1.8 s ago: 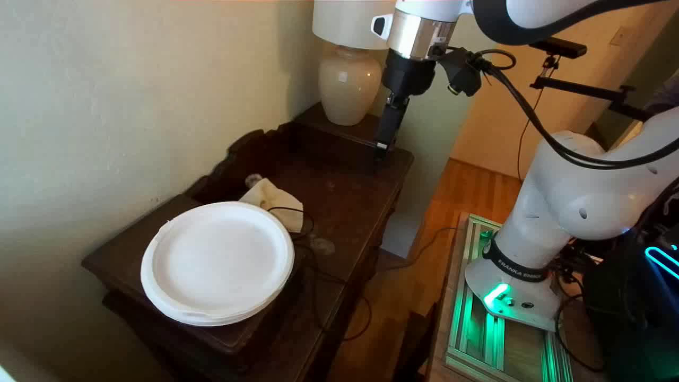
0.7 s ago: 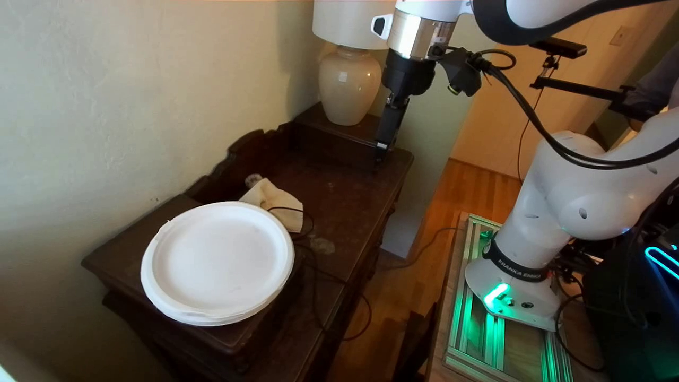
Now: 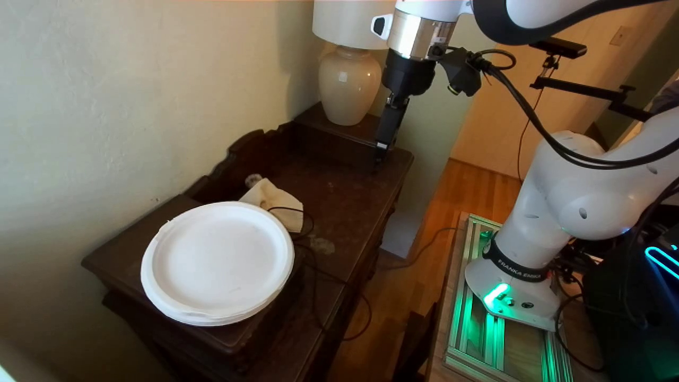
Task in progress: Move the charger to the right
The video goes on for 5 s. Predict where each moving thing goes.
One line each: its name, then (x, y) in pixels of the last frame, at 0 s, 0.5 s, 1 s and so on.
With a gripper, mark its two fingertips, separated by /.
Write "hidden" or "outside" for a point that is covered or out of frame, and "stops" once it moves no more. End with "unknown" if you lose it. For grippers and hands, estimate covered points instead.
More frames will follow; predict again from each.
gripper: (389, 133)/(379, 155) (383, 135)/(373, 156) (353, 164)/(341, 186) (344, 184)/(336, 208) (344, 199)/(331, 222) (335, 223)/(315, 241) (333, 238)/(313, 257) (335, 248)/(316, 269) (327, 261)/(308, 282) (327, 271)/(308, 293) (325, 276)/(312, 289)

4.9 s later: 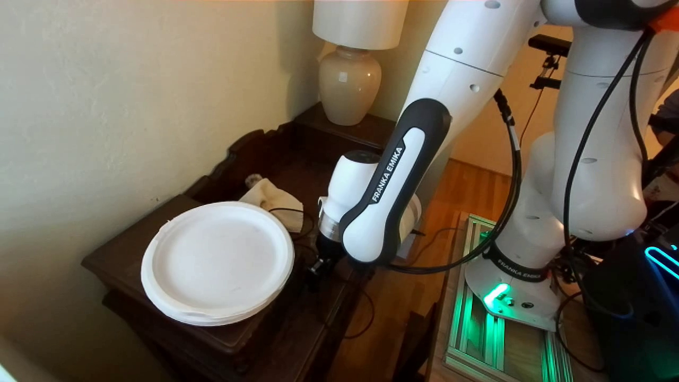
black charger with cable: (317, 270) (319, 269) (325, 265) (324, 251) (322, 237) (321, 225) (317, 196) (309, 182) (291, 167) (290, 169) (291, 174)
crumpled white cloth: (272, 206) (272, 206) (272, 206) (272, 204) (273, 203) (275, 201) (283, 196) (286, 194) (290, 179) stops
gripper: (325, 275)/(312, 290) (320, 281)/(316, 285) (330, 278)/(329, 279) (326, 248)/(324, 249) (327, 234)/(325, 234) (334, 216)/(332, 216) (341, 171)/(340, 170) (336, 153)/(335, 153) (308, 123)/(306, 122) (305, 128)/(304, 128) (312, 125)/(301, 121)

